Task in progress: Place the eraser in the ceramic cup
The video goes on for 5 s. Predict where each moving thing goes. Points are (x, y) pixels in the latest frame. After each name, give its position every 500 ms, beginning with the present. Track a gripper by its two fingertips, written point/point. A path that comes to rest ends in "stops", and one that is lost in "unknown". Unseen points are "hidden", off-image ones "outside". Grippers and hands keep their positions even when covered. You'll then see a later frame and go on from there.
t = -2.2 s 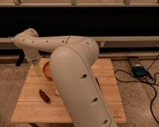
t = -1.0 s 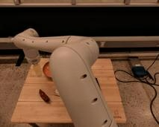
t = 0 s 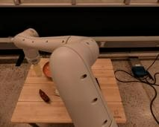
black eraser: (96, 85) (96, 85) hidden hidden (96, 85) (96, 85) (96, 85) (95, 85) (92, 84) (88, 79) (79, 73)
robot's right gripper: (39, 77)/(34, 65) (45, 77)/(42, 65) (62, 81)/(61, 69) (76, 83)/(78, 71) (87, 84)/(91, 72) (89, 86)/(94, 75) (90, 89)/(97, 79) (92, 90)/(99, 81) (92, 86)/(94, 83) (89, 80)/(90, 79) (82, 74)/(82, 73)

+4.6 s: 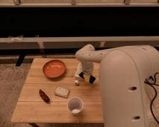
black eraser: (87, 77) (77, 72) (73, 75) (69, 78) (65, 80) (70, 85) (72, 93) (68, 100) (69, 102) (71, 101) (72, 100)
robot's right gripper: (88, 78)/(88, 77) (79, 74)/(79, 73) (70, 77)/(70, 76) (67, 82)/(67, 81) (67, 82)/(67, 81) (70, 84)/(70, 83) (76, 95)/(76, 94) (68, 102)/(68, 101) (71, 104)/(71, 102) (73, 108)/(74, 97) (73, 113)/(75, 92)

